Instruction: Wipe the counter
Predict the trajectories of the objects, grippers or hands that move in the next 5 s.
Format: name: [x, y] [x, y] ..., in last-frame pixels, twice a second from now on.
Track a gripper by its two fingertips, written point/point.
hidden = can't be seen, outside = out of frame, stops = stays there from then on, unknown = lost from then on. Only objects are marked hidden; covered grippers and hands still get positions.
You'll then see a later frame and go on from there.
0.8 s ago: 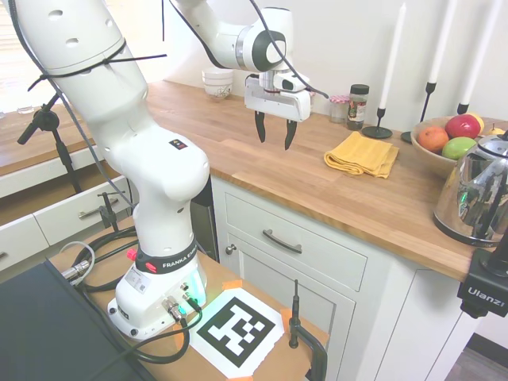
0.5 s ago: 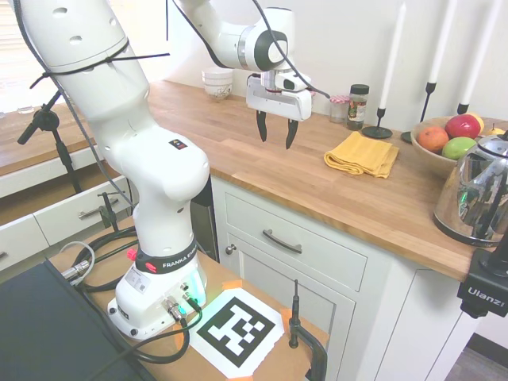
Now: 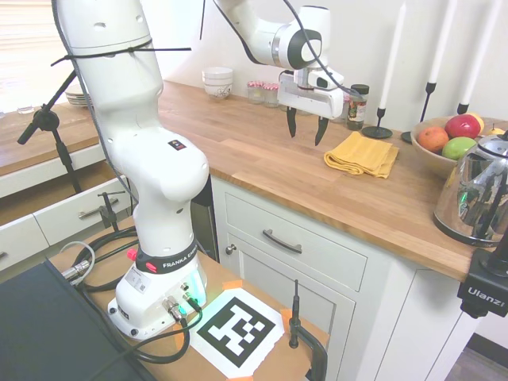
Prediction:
yellow cloth: [362, 156] [362, 156] [362, 156] [362, 156] [361, 156] [360, 156] [358, 155] [346, 150] [315, 141] [282, 135] [271, 133]
gripper: [316, 142]/[295, 134] [350, 141]/[328, 133] [372, 147]/[349, 138] [371, 158]/[349, 149] [371, 159]/[348, 150] [364, 159]/[348, 152] [356, 157]/[350, 154] [349, 153]/[347, 153] [315, 142]/[314, 141] [281, 134]/[280, 133] [270, 132]/[269, 132]

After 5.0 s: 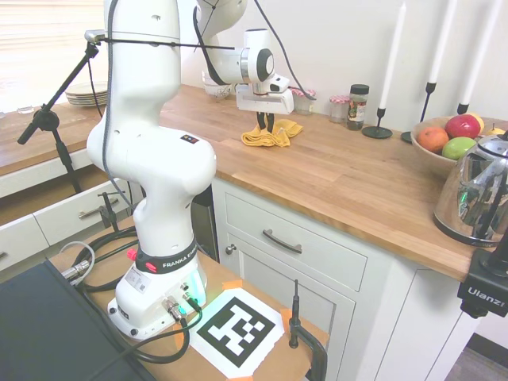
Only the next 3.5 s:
yellow cloth: [271, 133] [263, 133] [283, 136] [322, 146] [341, 153] [356, 159] stops
gripper: [270, 132]/[269, 132] [262, 131]/[261, 131] [280, 135]/[279, 134] [320, 146]/[319, 145] [350, 158]/[348, 157] [352, 159]/[351, 159] [356, 158]/[347, 154] [365, 153]/[349, 146]

